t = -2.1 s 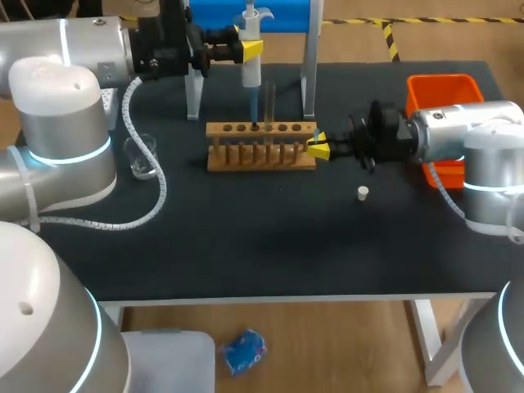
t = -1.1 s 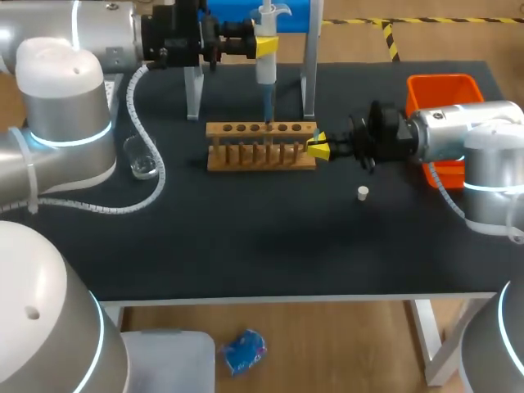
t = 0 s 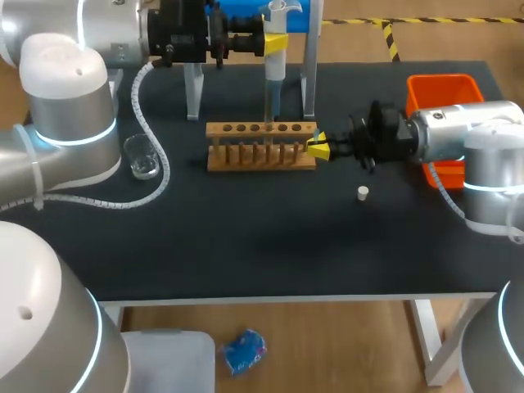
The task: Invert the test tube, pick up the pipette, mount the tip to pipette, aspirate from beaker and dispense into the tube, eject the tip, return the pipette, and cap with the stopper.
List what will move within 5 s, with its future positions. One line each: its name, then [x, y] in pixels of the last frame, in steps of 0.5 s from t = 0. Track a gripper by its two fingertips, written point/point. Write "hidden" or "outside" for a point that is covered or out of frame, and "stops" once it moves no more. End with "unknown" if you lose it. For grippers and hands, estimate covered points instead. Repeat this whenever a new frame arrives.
translucent blue pipette tip: [315, 143] [313, 144] [306, 147] [292, 139] [282, 133] [279, 133] [276, 133] stops
robot's right gripper: [305, 150]/[304, 148] [305, 150]/[304, 147] [297, 152]/[297, 150] [282, 143]/[282, 141] [273, 136]/[272, 133] [265, 135]/[265, 132] [263, 131]/[262, 128] [263, 135]/[263, 132] [264, 134]/[264, 132] [262, 137]/[262, 134] [261, 136]/[260, 134]

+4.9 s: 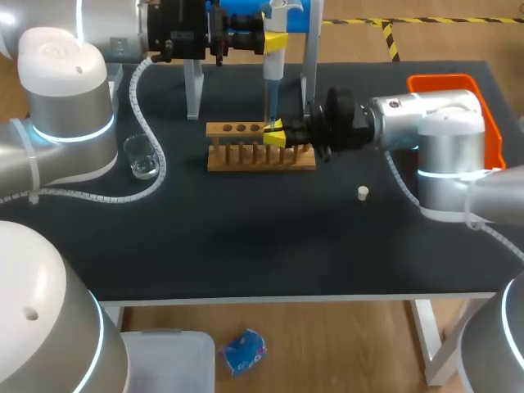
white and blue pipette: [274, 51] [274, 47] [274, 50] [274, 52] [274, 52] [271, 53] [256, 56] [212, 55] [149, 60] [125, 64] [123, 64]
translucent blue pipette tip: [273, 133] [273, 129] [273, 129] [273, 129] [273, 129] [271, 128] [257, 127] [216, 124] [162, 131] [141, 132] [139, 132]
robot's left gripper: [286, 27]/[287, 36] [286, 24]/[288, 33] [286, 20]/[288, 29] [285, 29]/[287, 38] [285, 29]/[287, 38] [285, 28]/[287, 38] [284, 31]/[286, 41] [220, 34]/[222, 43] [152, 36]/[151, 44] [129, 43]/[128, 51] [130, 43]/[128, 51]
robot's right gripper: [261, 136]/[260, 134] [261, 133]/[261, 131] [263, 126]/[263, 124] [272, 126]/[267, 103] [289, 159]/[283, 124] [297, 171]/[291, 137] stops

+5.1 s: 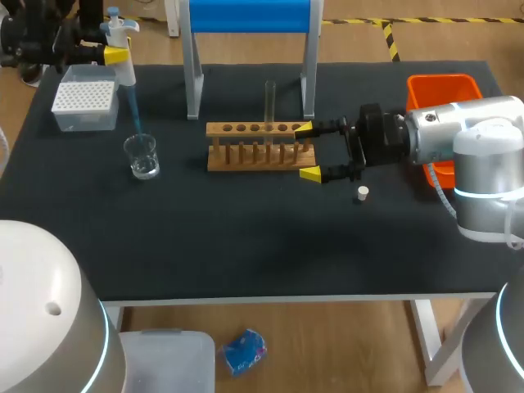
white and blue pipette: [124, 64] [124, 64] [124, 64] [124, 64] [124, 64] [124, 64] [123, 65] [122, 67] [123, 75] [122, 86] [123, 90]
translucent blue pipette tip: [139, 132] [139, 132] [139, 132] [139, 132] [139, 132] [139, 132] [139, 132] [140, 133] [141, 138] [140, 144] [139, 149]
robot's left gripper: [130, 43]/[128, 51] [130, 42]/[128, 51] [130, 42]/[128, 51] [130, 42]/[128, 51] [130, 42]/[128, 51] [130, 42]/[128, 51] [130, 39]/[128, 48] [129, 41]/[127, 50] [127, 54]/[126, 63] [125, 65]/[124, 74] [129, 71]/[128, 80]
robot's right gripper: [296, 172]/[291, 137] [281, 181]/[277, 148] [216, 182]/[218, 151] [165, 165]/[172, 136] [155, 174]/[163, 144] [163, 173]/[171, 143] stops

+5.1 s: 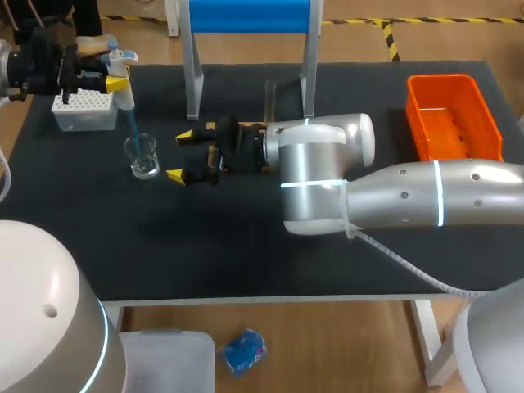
robot's right gripper: [165, 174]/[173, 143] [165, 174]/[173, 143] [165, 174]/[173, 143] [165, 174]/[173, 143] [165, 174]/[173, 143] [165, 174]/[173, 143] [174, 139]/[184, 108] [181, 105]/[194, 75] [178, 98]/[189, 67] [167, 72]/[173, 47] [145, 45]/[145, 42]

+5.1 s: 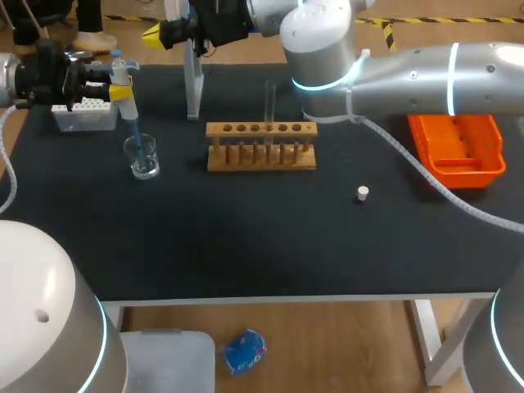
robot's right gripper: [141, 42]/[141, 42] [127, 36]/[127, 35] [124, 38]/[124, 38] [113, 39]/[113, 39] [106, 39]/[106, 39] [104, 41]/[104, 41] [105, 45]/[105, 45] [106, 47]/[106, 47] [106, 51]/[106, 51] [107, 55]/[107, 55] [108, 59]/[108, 59]

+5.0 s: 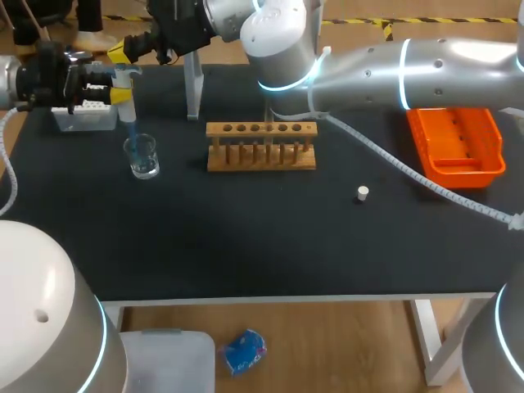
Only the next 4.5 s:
robot's right gripper: [108, 59]/[108, 59] [107, 53]/[107, 53] [105, 39]/[105, 39] [117, 26]/[117, 24] [153, 35]/[155, 7] [218, 44]/[222, 9] [290, 61]/[295, 27] [329, 90]/[331, 57] [317, 107]/[320, 75] [313, 107]/[316, 75]

